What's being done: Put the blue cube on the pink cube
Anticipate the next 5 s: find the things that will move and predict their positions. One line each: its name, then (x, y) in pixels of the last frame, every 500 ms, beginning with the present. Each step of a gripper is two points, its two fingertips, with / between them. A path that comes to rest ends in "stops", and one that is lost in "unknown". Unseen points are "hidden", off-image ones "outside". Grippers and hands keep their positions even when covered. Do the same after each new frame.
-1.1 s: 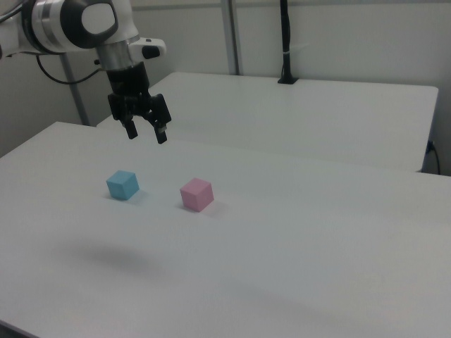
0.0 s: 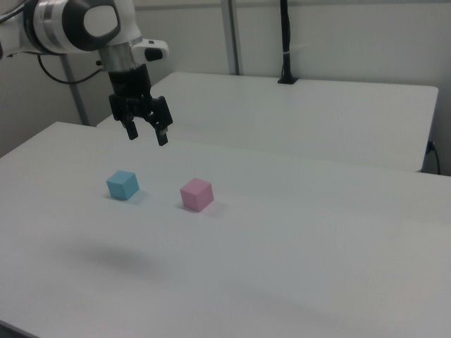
blue cube: (123, 185) (123, 185) (123, 185) (123, 183) (127, 179) (137, 179) (140, 179) stops
gripper: (164, 144)/(137, 139) (152, 157)/(125, 153) (128, 176)/(106, 170) (130, 186)/(109, 179) (130, 183)/(109, 176) (131, 177)/(111, 171) (155, 172)/(130, 172) (156, 178)/(131, 177) (160, 167)/(134, 167) (158, 170)/(131, 171) (156, 177)/(129, 179)

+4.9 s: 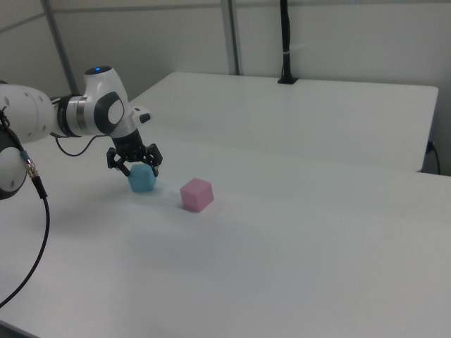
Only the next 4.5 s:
blue cube: (142, 178) (143, 177) (144, 176) (144, 176) (147, 176) (165, 174) (182, 172) (196, 172) (194, 177) (194, 179)
gripper: (156, 175)/(129, 178) (153, 177)/(126, 179) (149, 176)/(121, 176) (153, 172)/(126, 173) (156, 177)/(134, 178) (162, 160)/(145, 158) (201, 170)/(184, 167) (205, 177)/(190, 172) (206, 183)/(184, 175) (194, 151)/(169, 146)

